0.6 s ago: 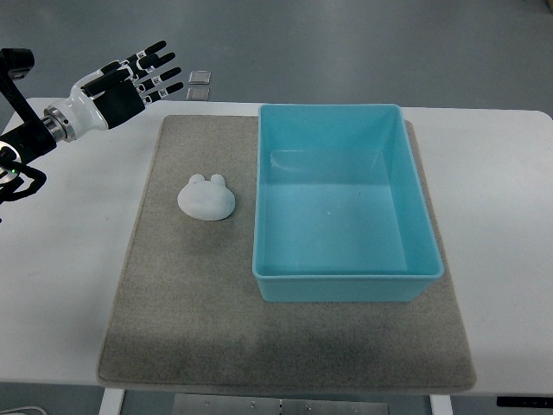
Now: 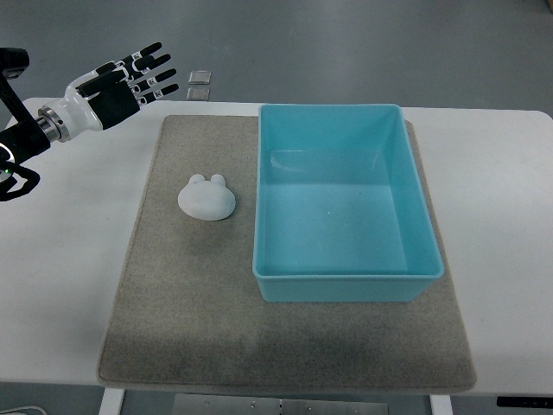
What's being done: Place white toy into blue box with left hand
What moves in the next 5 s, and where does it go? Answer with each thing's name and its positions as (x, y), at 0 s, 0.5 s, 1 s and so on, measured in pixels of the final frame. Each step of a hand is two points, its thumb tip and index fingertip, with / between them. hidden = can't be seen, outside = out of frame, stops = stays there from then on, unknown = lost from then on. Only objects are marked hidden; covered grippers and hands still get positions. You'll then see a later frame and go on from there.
white plush toy: (206, 199) (206, 199) (206, 199) (206, 199) (206, 199) (206, 199) (206, 199) (200, 198) (193, 186) (186, 150) (197, 102)
black and white robot hand: (123, 74)/(161, 45) (137, 102)/(169, 61) (152, 130)/(177, 77) (166, 158)/(186, 94) (176, 192)/(207, 132) (194, 228)/(232, 172) (199, 225)/(231, 188) (200, 210)/(217, 186) (195, 196)/(210, 173) (188, 162)/(203, 138) (200, 115)/(214, 88)

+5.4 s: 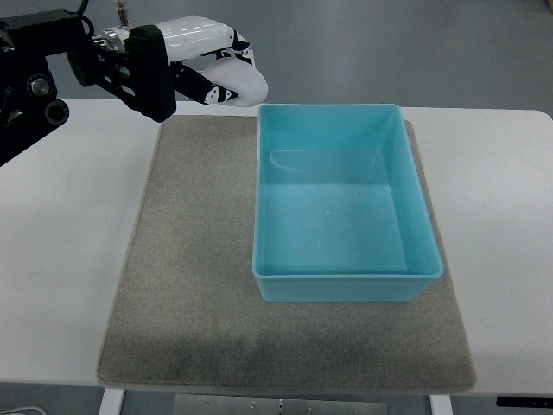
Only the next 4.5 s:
white plush toy: (235, 81) (302, 132) (307, 159) (313, 187) (316, 204) stops
black and white robot hand: (238, 95)/(254, 67) (302, 144)/(322, 116) (305, 147)/(329, 98) (308, 150)/(337, 79) (275, 129)/(307, 56) (189, 75)/(222, 27) (159, 66)/(193, 32) (147, 63)/(181, 34) (145, 59)/(180, 29) (144, 59)/(180, 29)

